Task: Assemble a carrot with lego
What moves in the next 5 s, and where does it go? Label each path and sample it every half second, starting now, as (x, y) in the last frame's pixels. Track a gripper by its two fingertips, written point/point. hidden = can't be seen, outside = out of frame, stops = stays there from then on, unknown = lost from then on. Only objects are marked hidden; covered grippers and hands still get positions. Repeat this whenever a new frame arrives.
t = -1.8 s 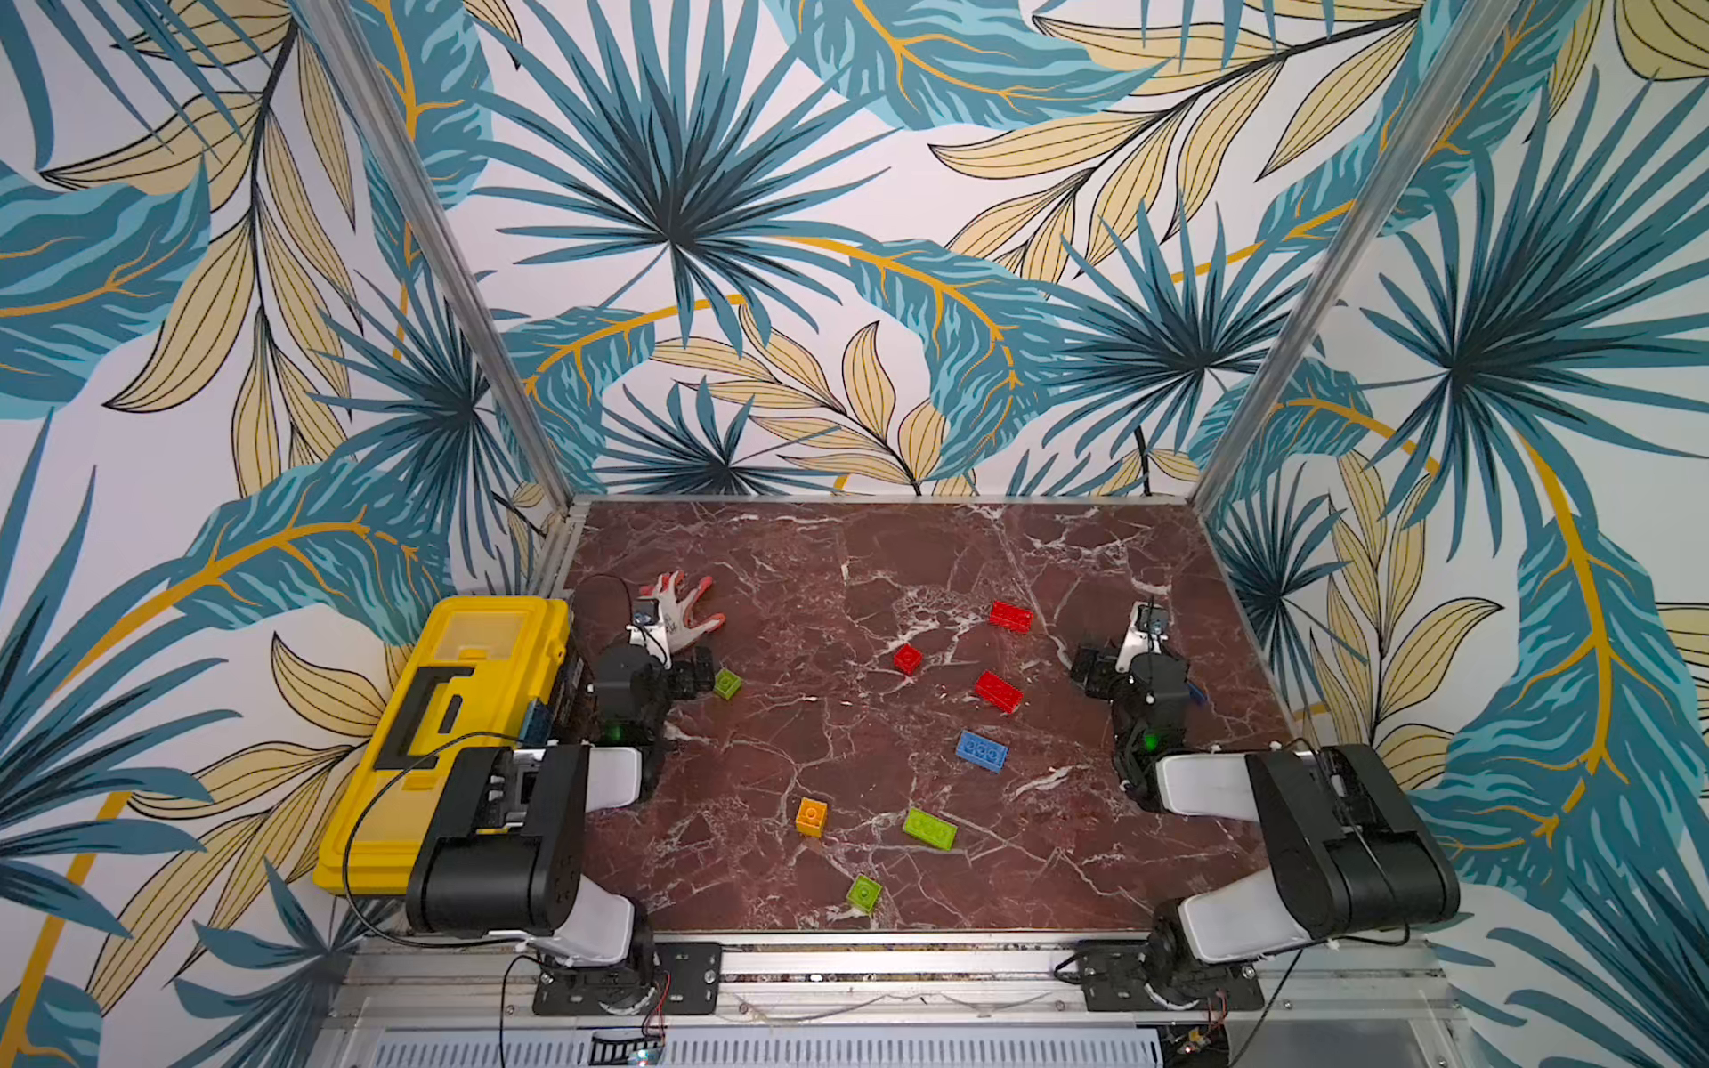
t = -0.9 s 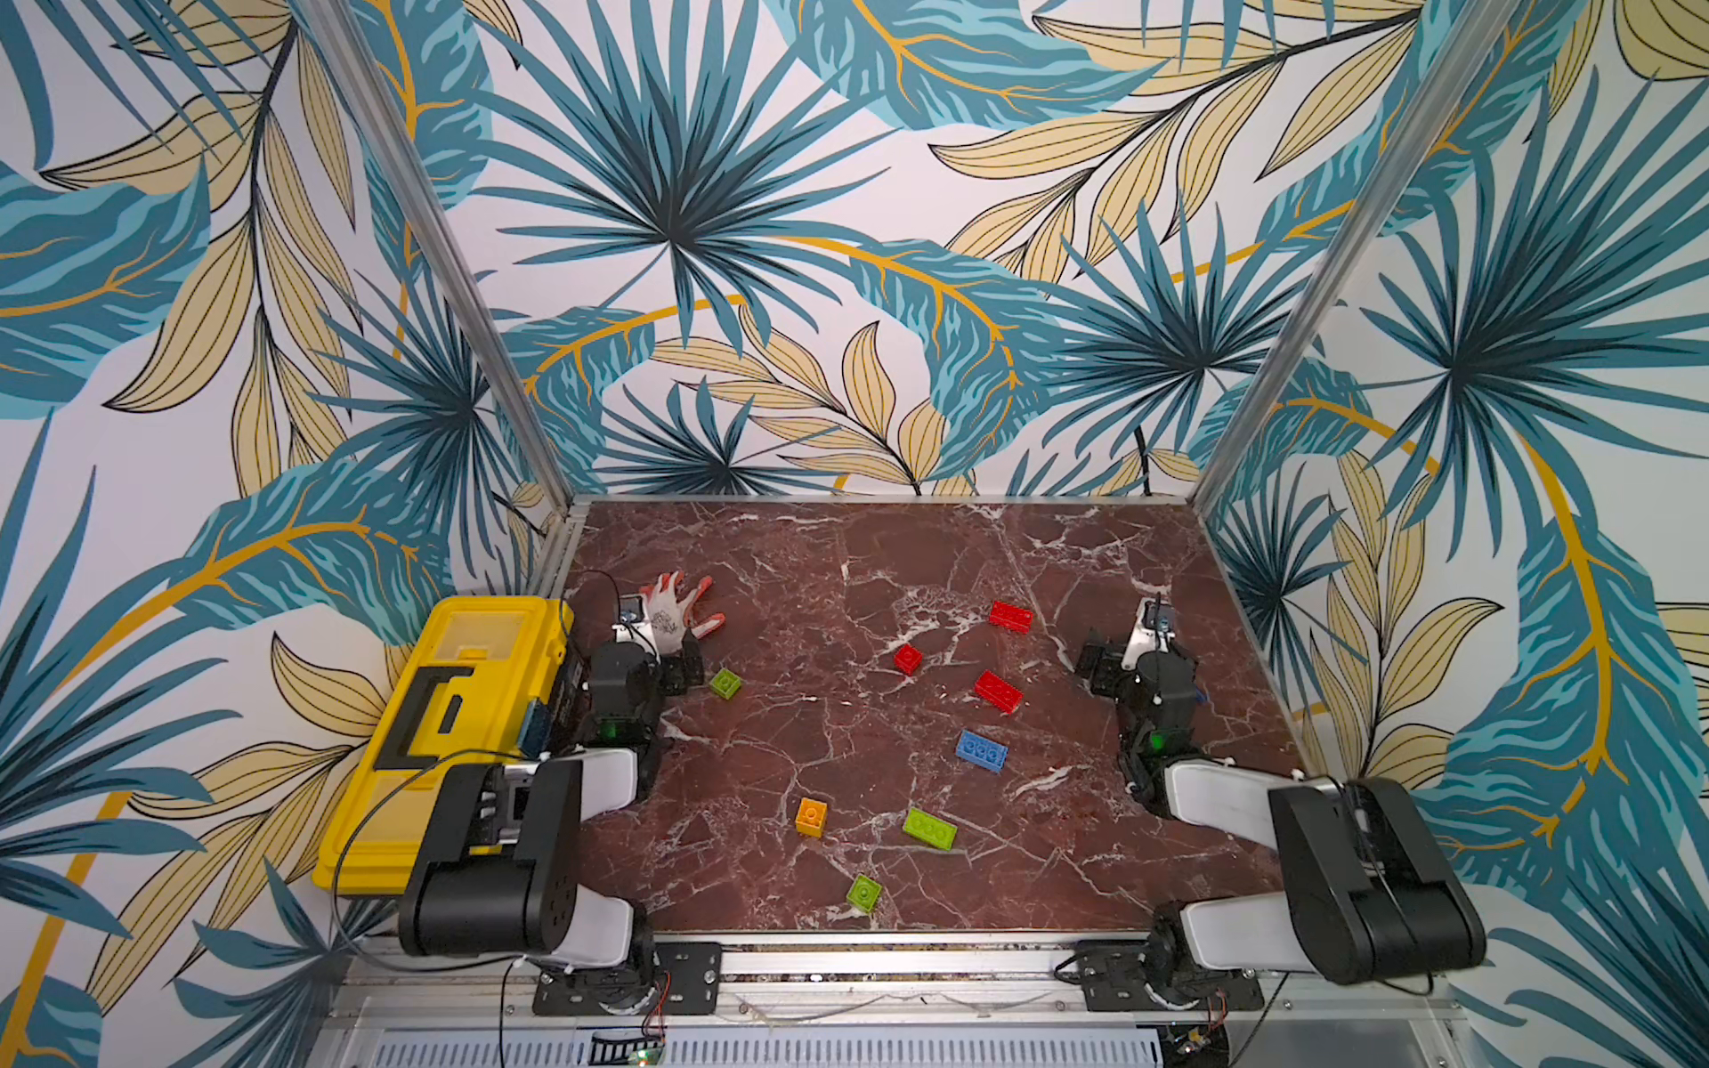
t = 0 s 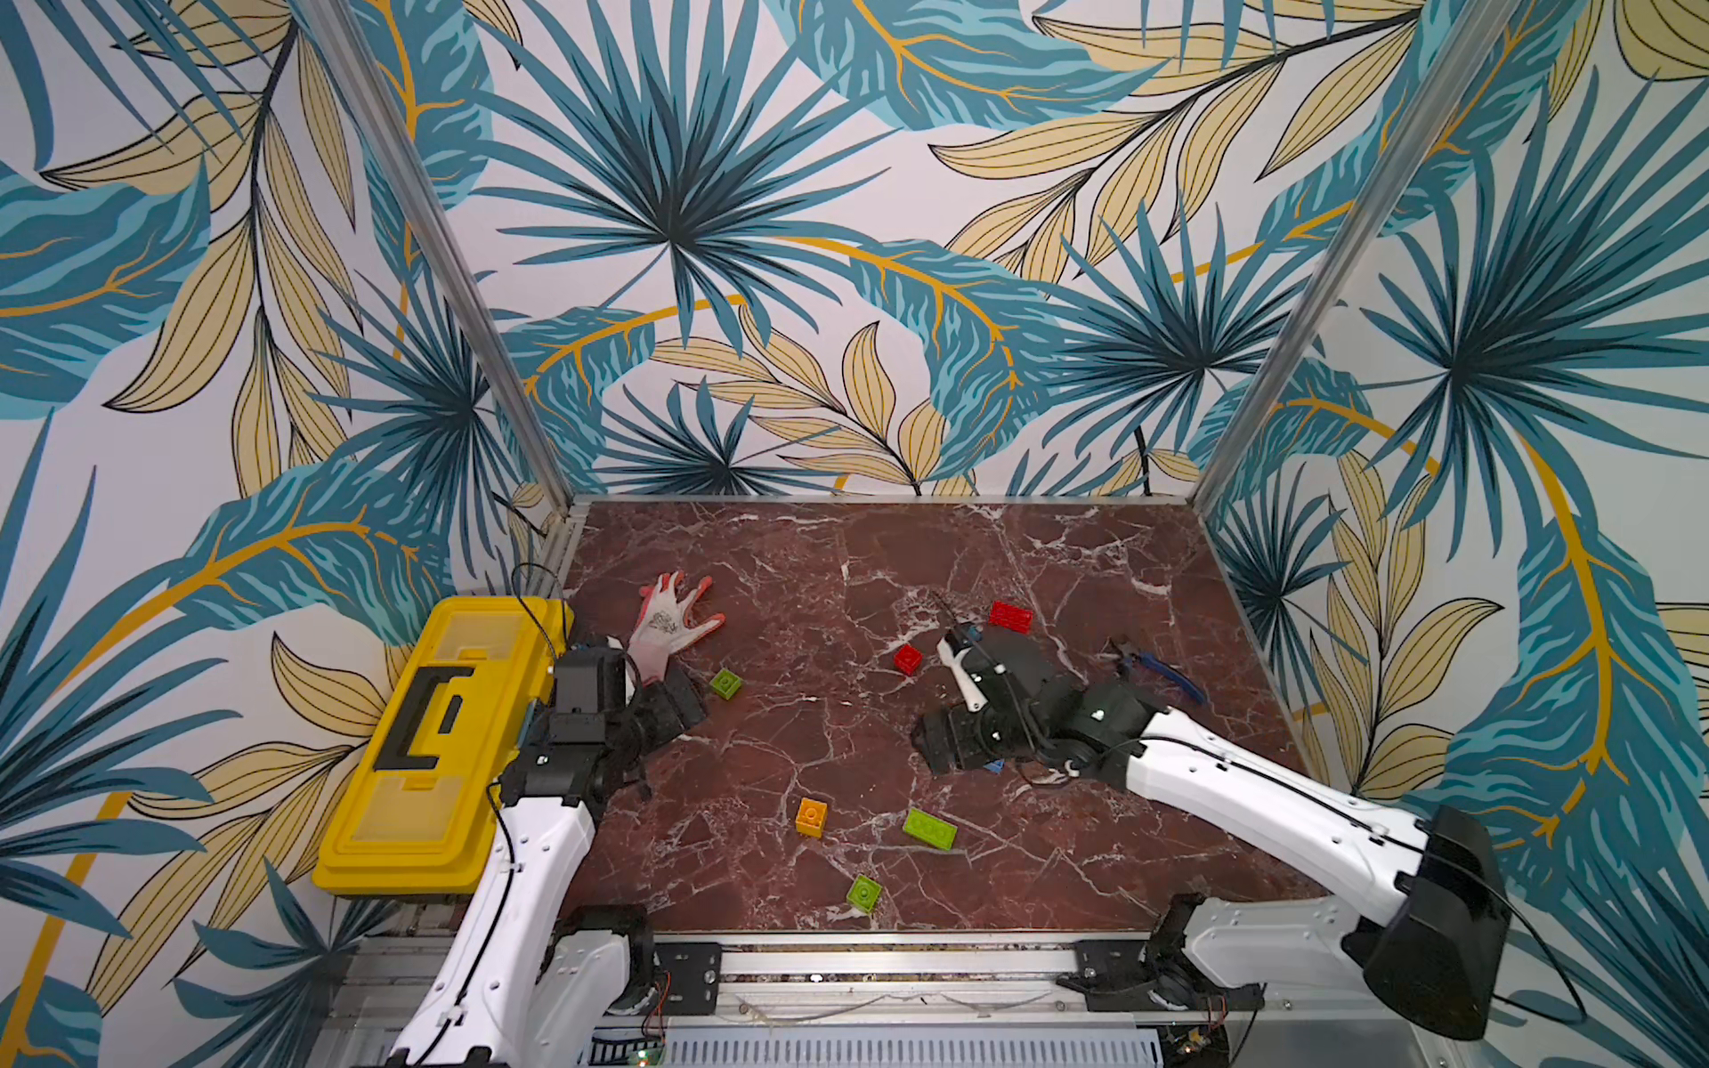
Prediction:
small orange lego brick: (809, 814) (809, 814) (809, 814) hidden hidden hidden hidden (857, 750) stops
left gripper: (692, 676)/(705, 710) (699, 708)/(712, 738) (702, 710)/(716, 740) (702, 708)/(716, 737) (705, 709)/(718, 738) (707, 710)/(721, 739) (708, 710)/(721, 740) (727, 706)/(738, 735) (784, 706)/(790, 731) (830, 708)/(833, 729) (840, 706)/(842, 726)
right gripper: (935, 769)/(916, 729) (812, 814)/(846, 804) (789, 817)/(831, 821) (793, 805)/(830, 807) (813, 780)/(847, 789) (834, 755)/(864, 770) (838, 750)/(868, 766) (864, 735)/(896, 760) (919, 740)/(952, 763) (960, 748)/(993, 765) (961, 743)/(992, 760)

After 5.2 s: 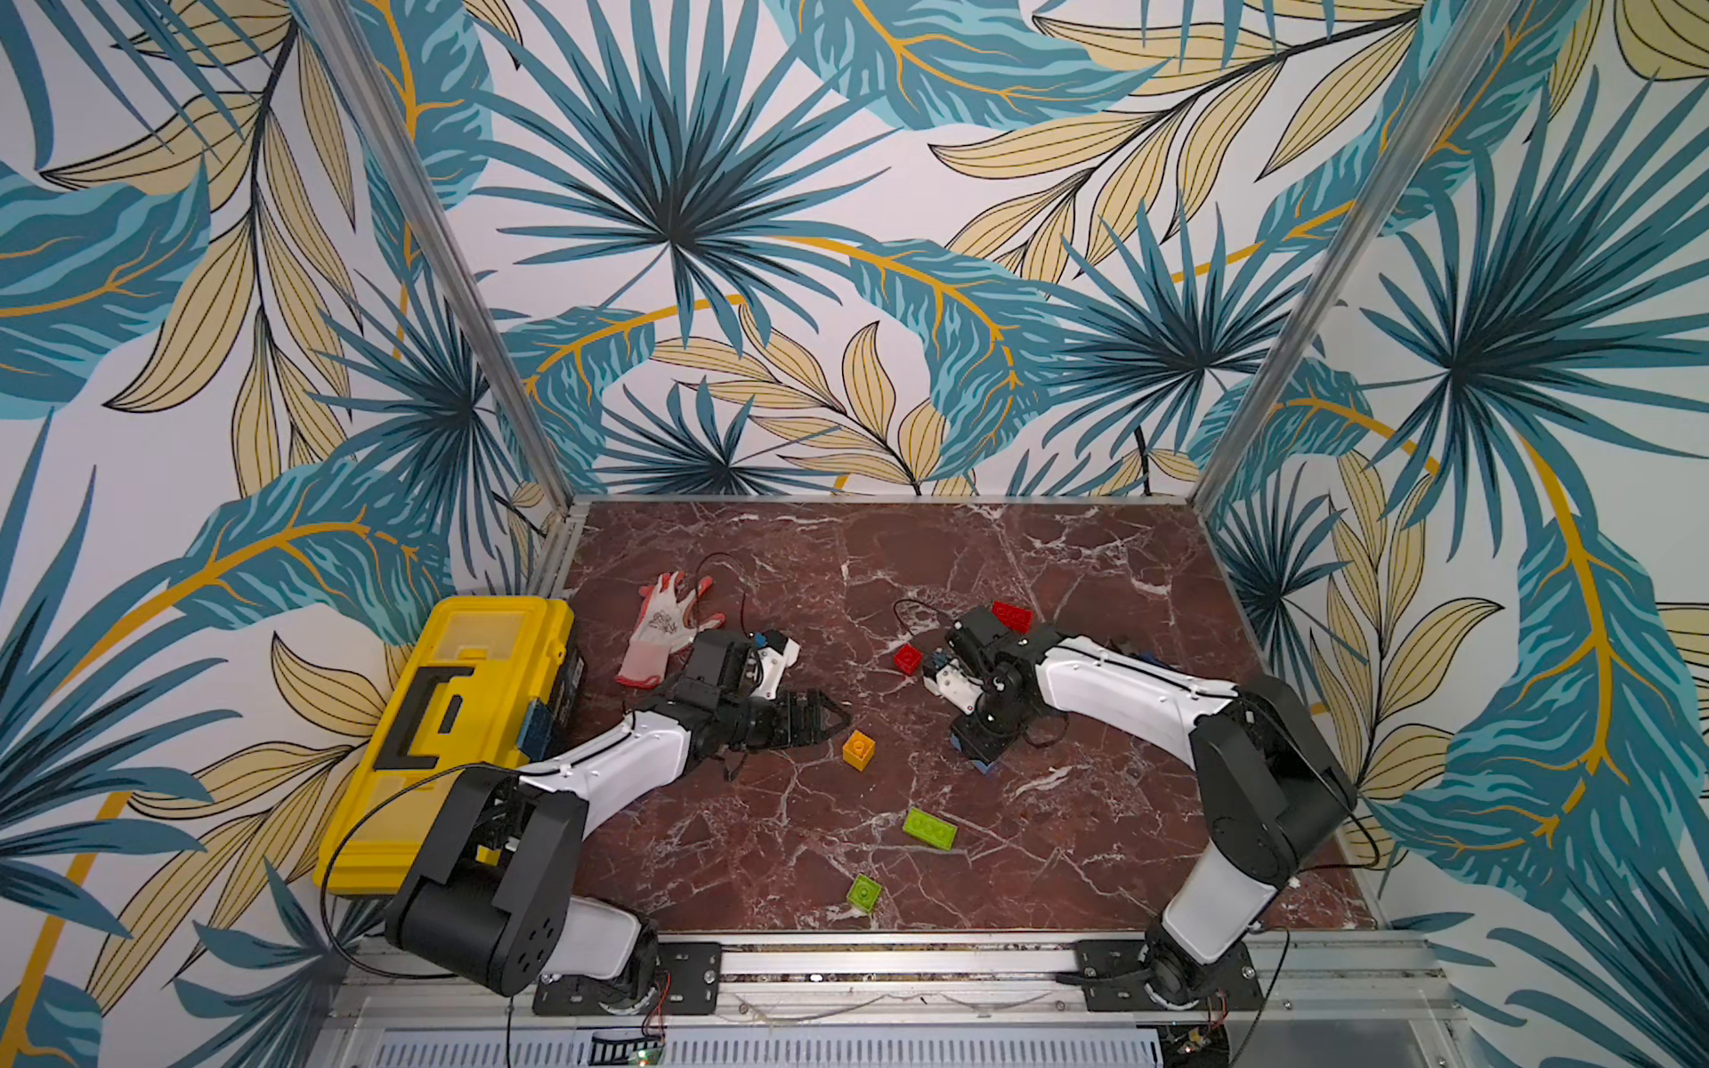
long blue lego brick: (975, 750) (871, 718) (865, 742) (863, 742) (863, 742) (863, 742) (863, 742) (863, 742) (863, 740) (871, 732) (873, 729)
left gripper: (844, 705)/(846, 724) (788, 697)/(798, 718) stops
right gripper: (961, 740)/(991, 758) (854, 708)/(884, 729) (846, 734)/(876, 753) (842, 734)/(871, 753) (841, 734)/(871, 753) (841, 736)/(871, 755) (841, 737)/(870, 756) (839, 737)/(868, 756) (841, 740)/(873, 756) (852, 732)/(887, 745) (863, 740)/(900, 756)

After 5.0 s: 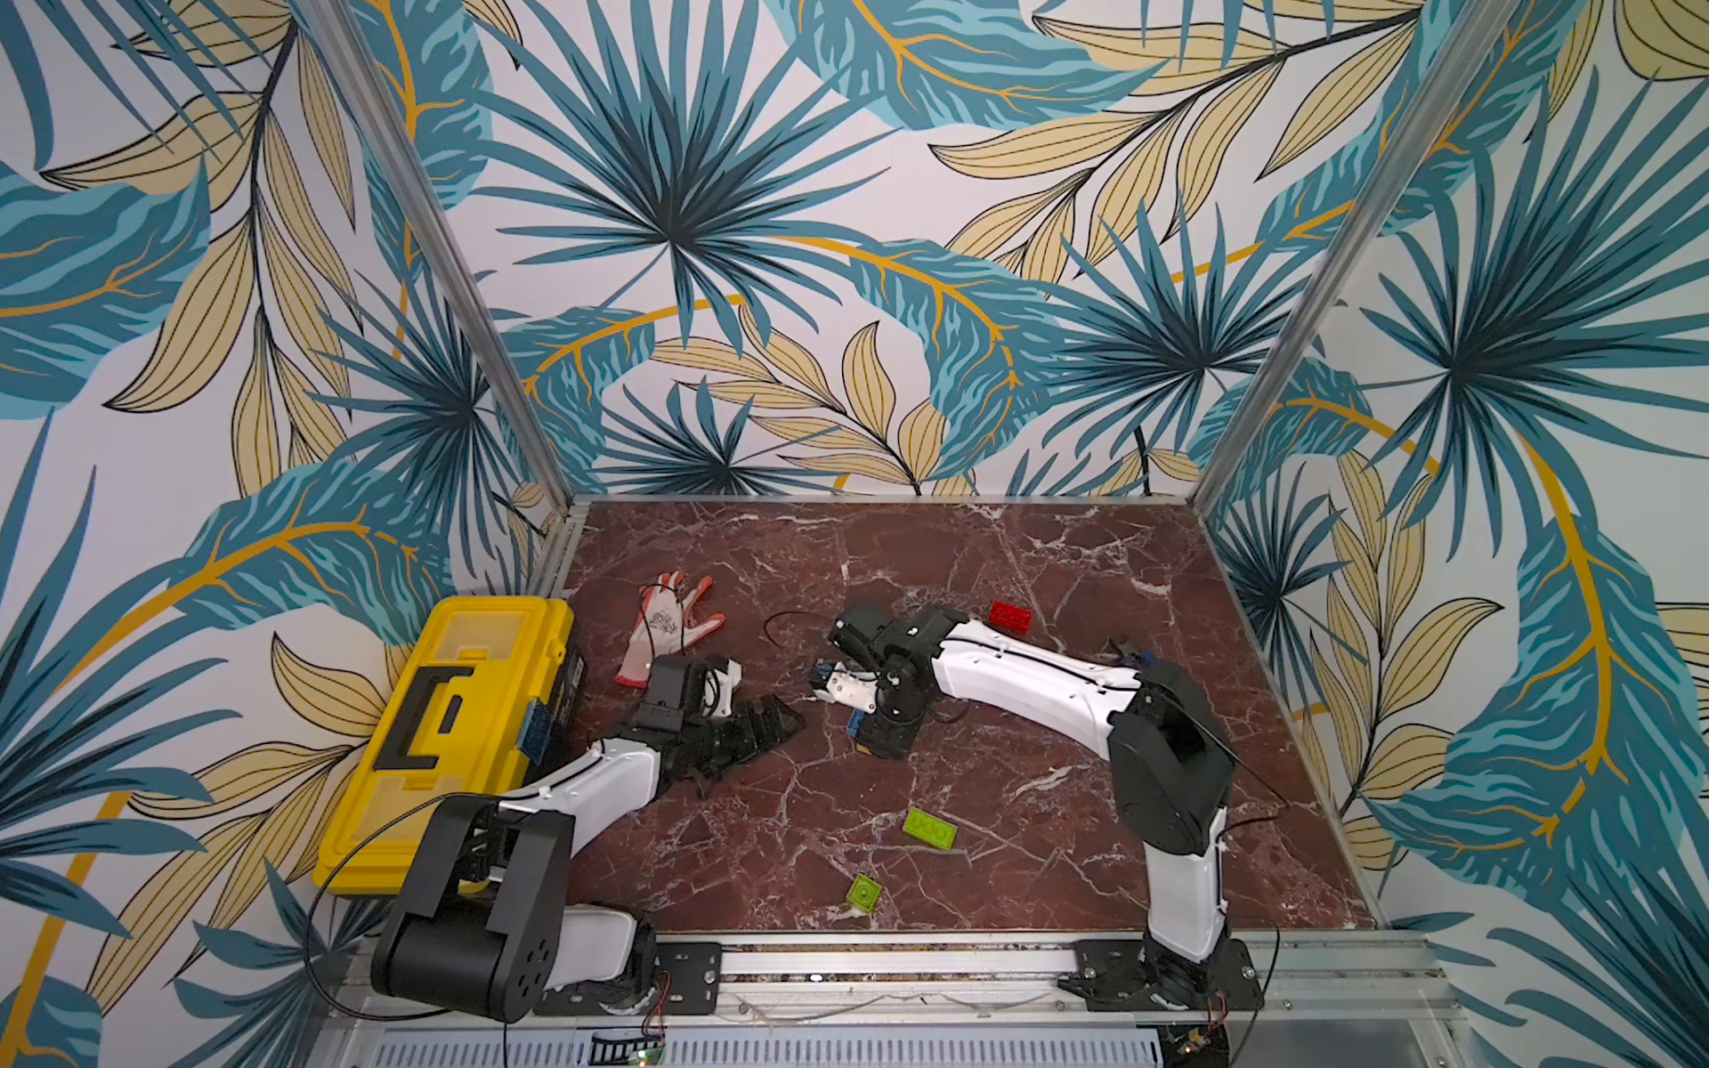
long red lego brick: hidden hidden (996, 692) (996, 692) (960, 692) (887, 693) (875, 712) stops
left gripper: (793, 705)/(804, 724) (811, 698)/(823, 716) (829, 690)/(843, 709) (833, 689)/(846, 708) (832, 690)/(846, 708) (830, 692)/(843, 708) stops
right gripper: (863, 740)/(900, 756) (915, 717)/(949, 733) (967, 693)/(997, 709) (980, 689)/(1007, 702) (946, 684)/(974, 699) (875, 685)/(905, 701) (859, 704)/(891, 720) (854, 713)/(887, 729) stops

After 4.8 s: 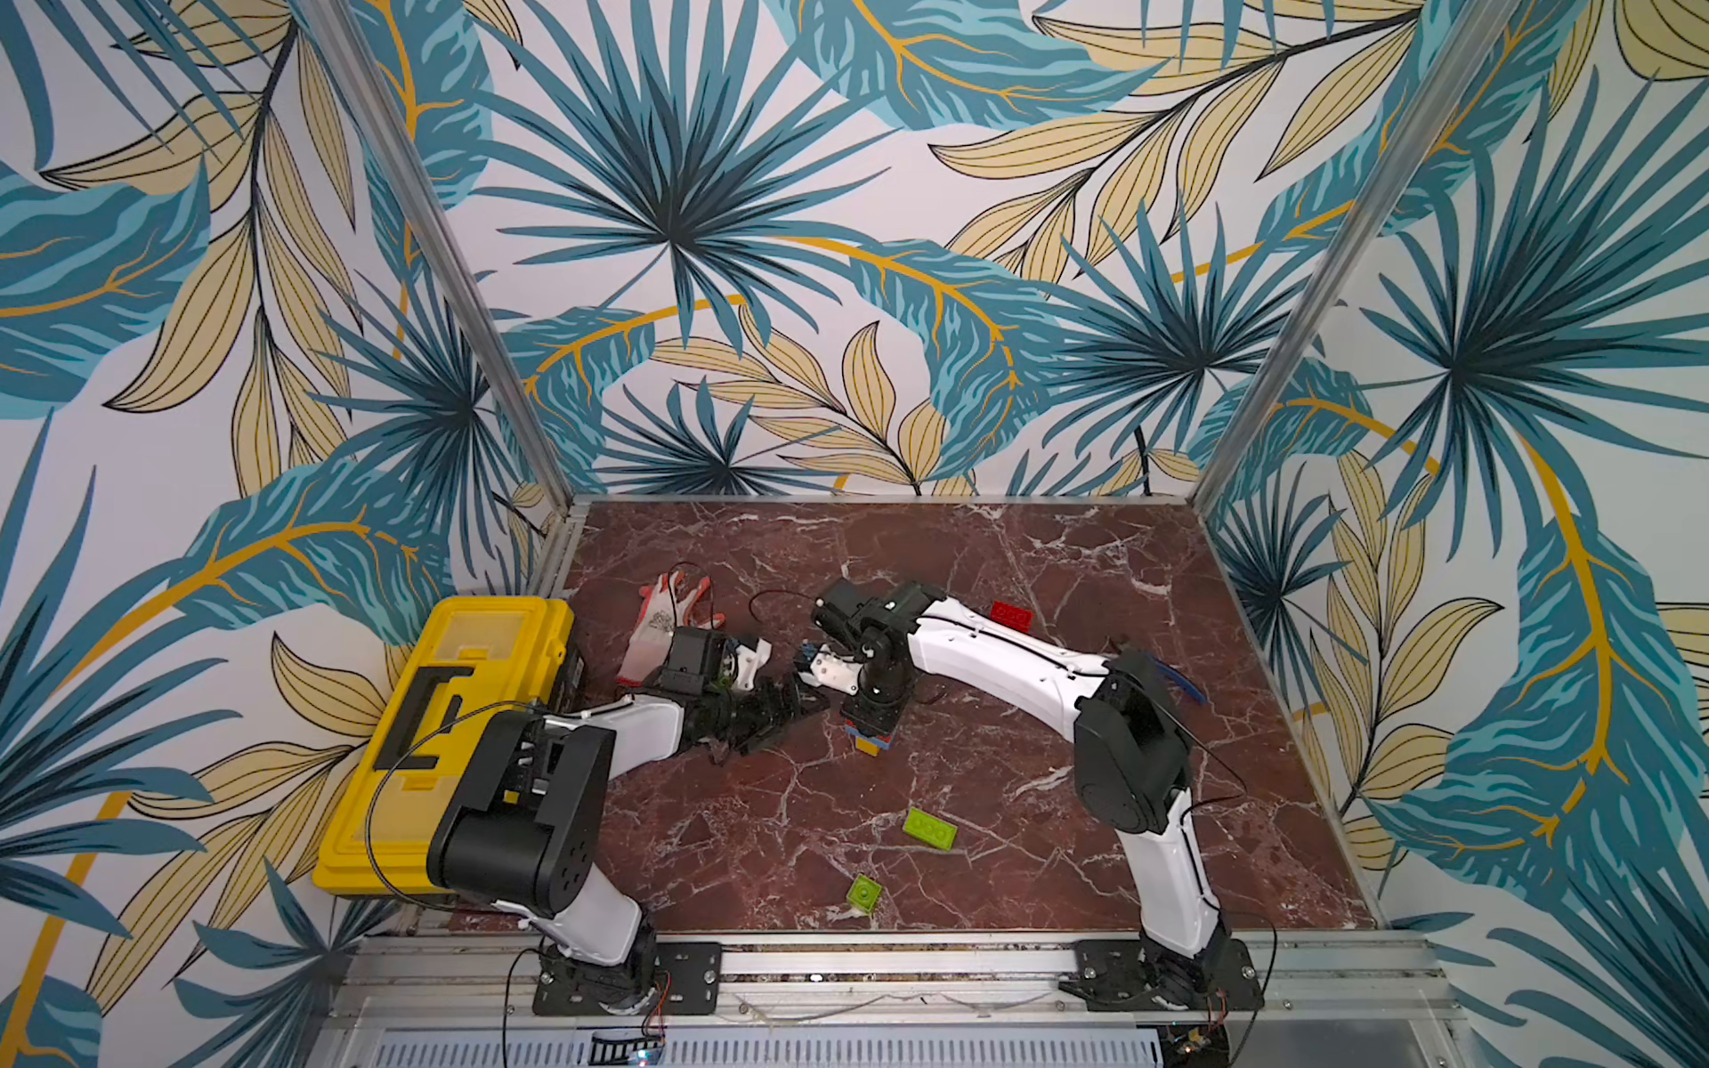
left gripper: (817, 689)/(830, 705) (817, 689)/(830, 705) (817, 689)/(830, 705) (817, 689)/(830, 705) (839, 689)/(847, 705) (852, 691)/(855, 710) (863, 694)/(860, 716) (863, 694)/(860, 716) (860, 692)/(857, 713) (856, 689)/(855, 711) (840, 687)/(846, 705)
right gripper: (854, 716)/(887, 732) (854, 721)/(887, 737) (854, 723)/(887, 739) (863, 711)/(895, 729) (957, 643)/(983, 664) (986, 616)/(1011, 636) (993, 601)/(1020, 619) (977, 625)/(1004, 638) (988, 625)/(1015, 633) (992, 635)/(1019, 639) (938, 651)/(965, 662)

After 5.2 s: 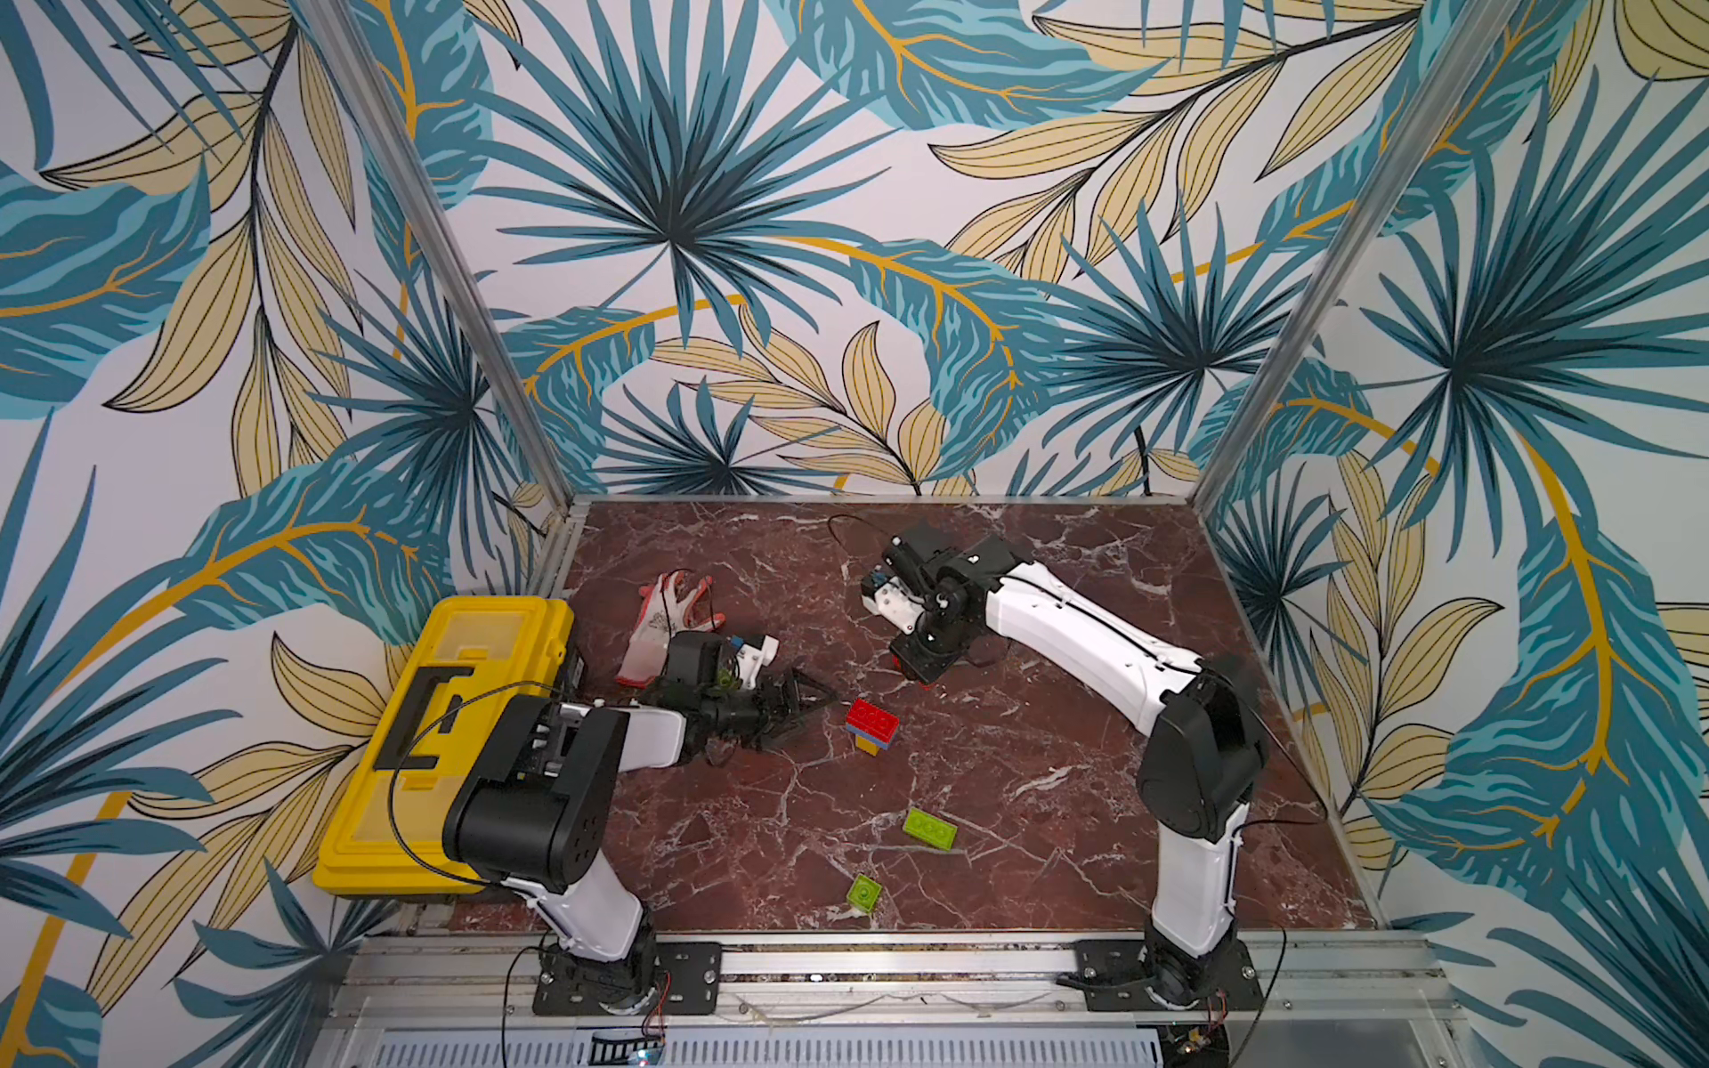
right gripper: (903, 659)/(929, 676) (854, 693)/(884, 709) (852, 708)/(881, 726) (852, 708)/(881, 726) (852, 708)/(881, 726) (852, 708)/(881, 726) (851, 710)/(880, 729) stops

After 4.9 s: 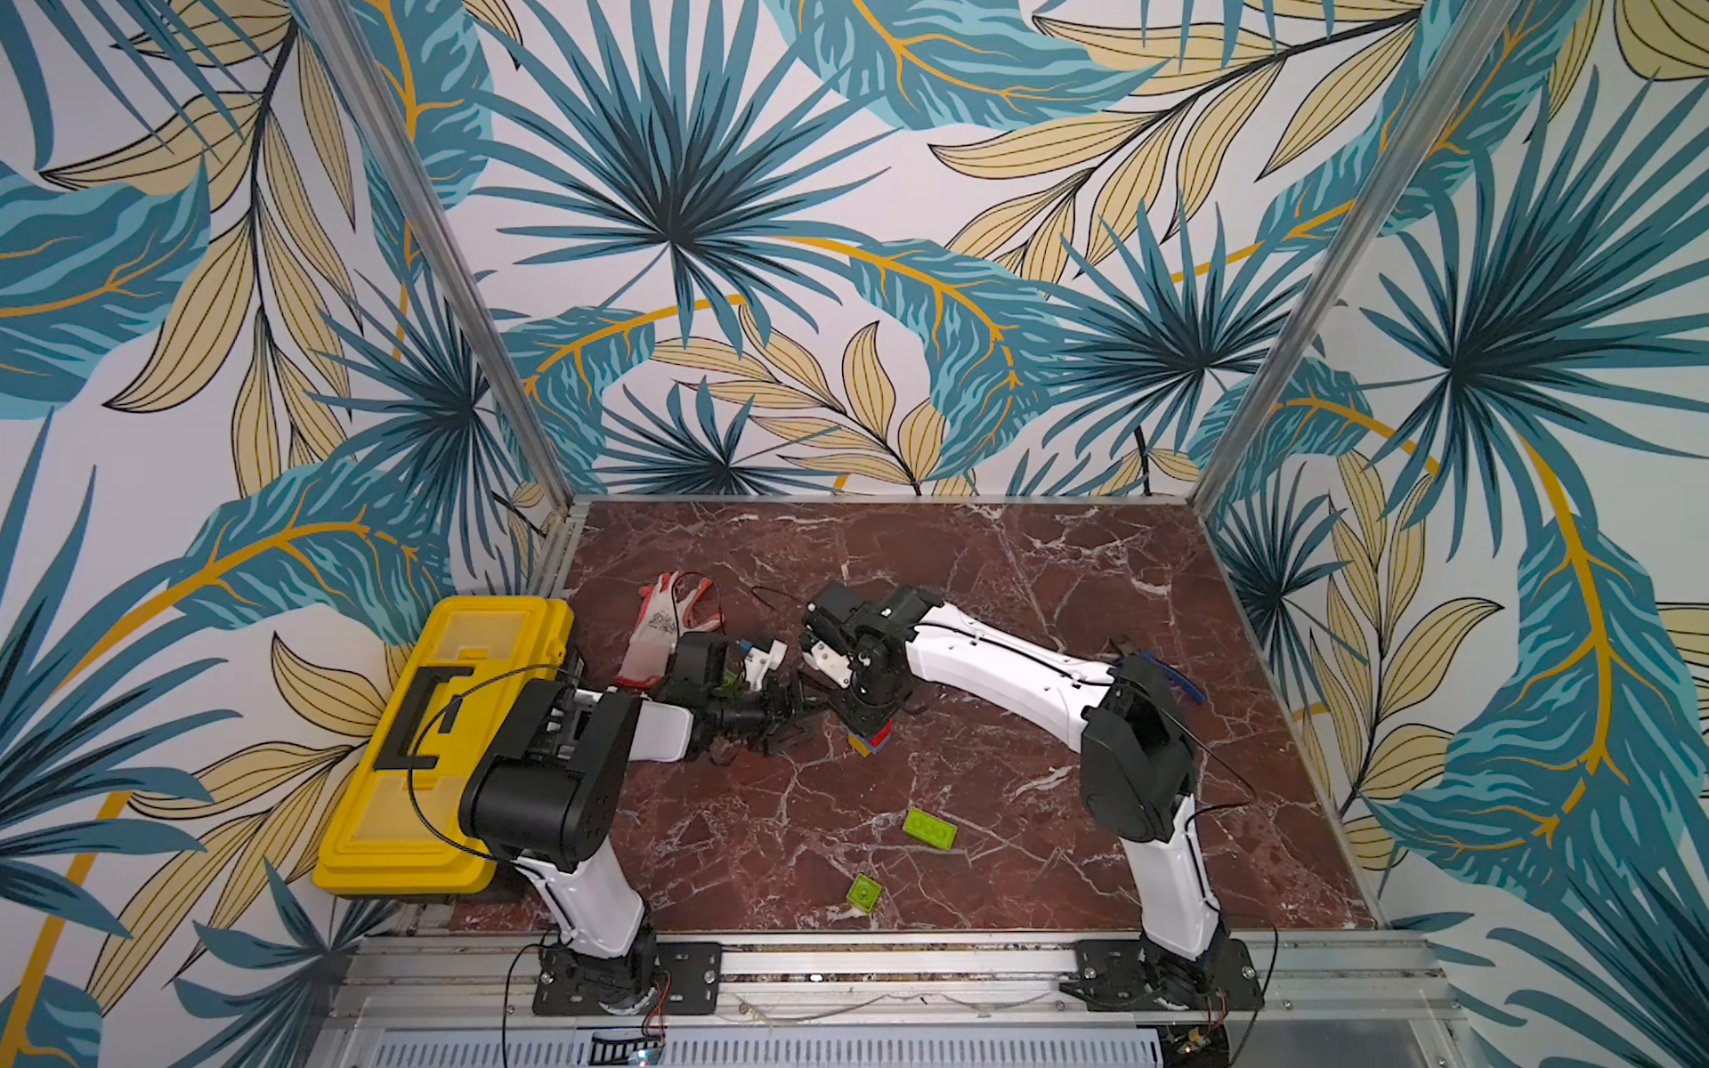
left gripper: (833, 689)/(841, 708) (833, 689)/(841, 708) (820, 681)/(830, 697) (812, 685)/(822, 701) (801, 692)/(809, 710) (777, 734)/(790, 756) (775, 745)/(786, 769) (781, 739)/(791, 763) (805, 701)/(813, 720) (814, 692)/(824, 709) (817, 687)/(829, 705)
right gripper: (844, 716)/(873, 734) (833, 721)/(863, 742) (913, 635)/(937, 662) (907, 785)/(940, 815) (860, 894)/(897, 926) (848, 906)/(885, 934) (845, 910)/(880, 934) (849, 877)/(882, 900) (894, 689)/(920, 710) (868, 687)/(894, 706) (856, 689)/(882, 708)

